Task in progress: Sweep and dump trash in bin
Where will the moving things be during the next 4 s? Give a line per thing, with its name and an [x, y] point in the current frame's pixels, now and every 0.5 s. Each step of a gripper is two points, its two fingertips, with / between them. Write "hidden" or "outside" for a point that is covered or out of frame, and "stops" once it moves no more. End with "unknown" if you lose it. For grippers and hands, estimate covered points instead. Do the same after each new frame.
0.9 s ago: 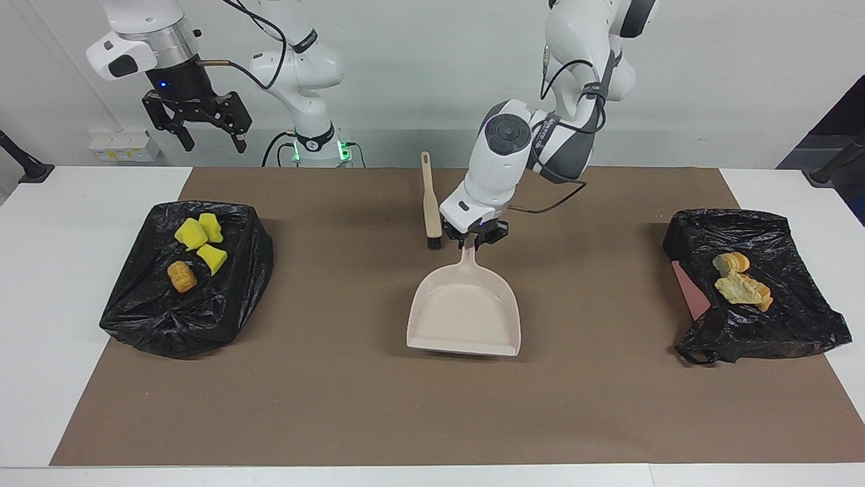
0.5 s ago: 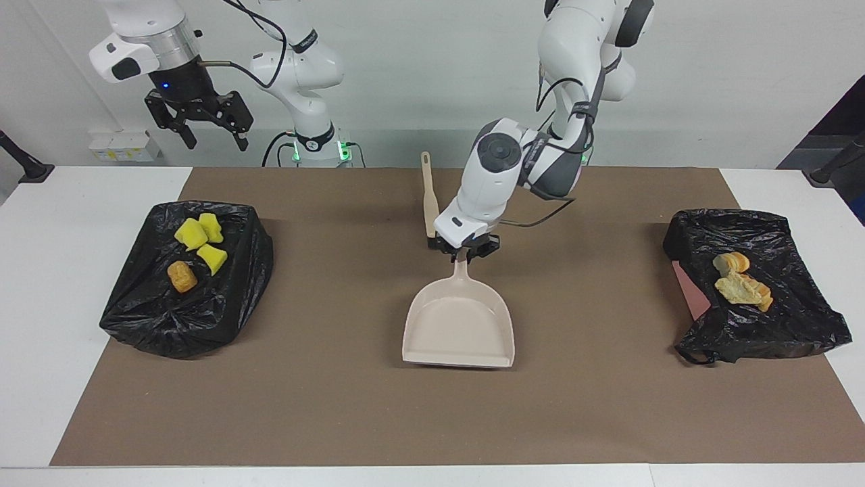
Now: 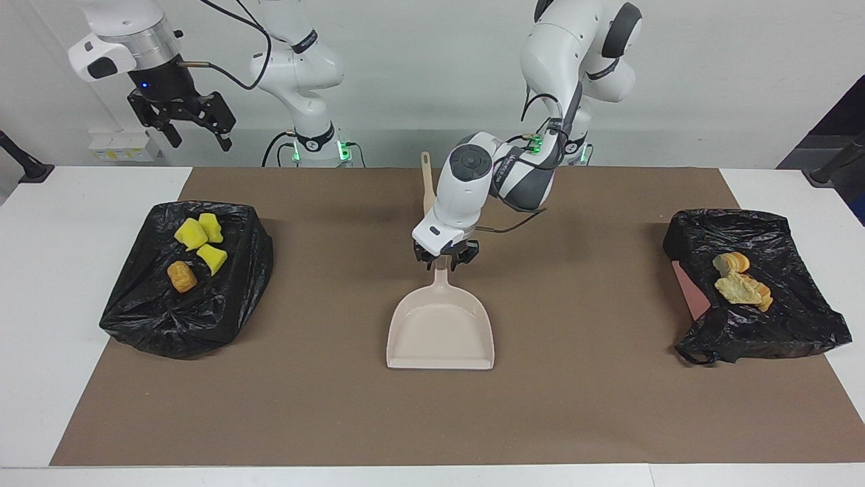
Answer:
robot's left gripper: [430, 268]/[450, 269] [449, 259]/[488, 258] [539, 263]/[580, 263] [623, 252]/[665, 256] [659, 228]/[702, 232] [673, 191]/[720, 193] [675, 182]/[722, 184] [673, 182]/[720, 184] [662, 173]/[710, 177]

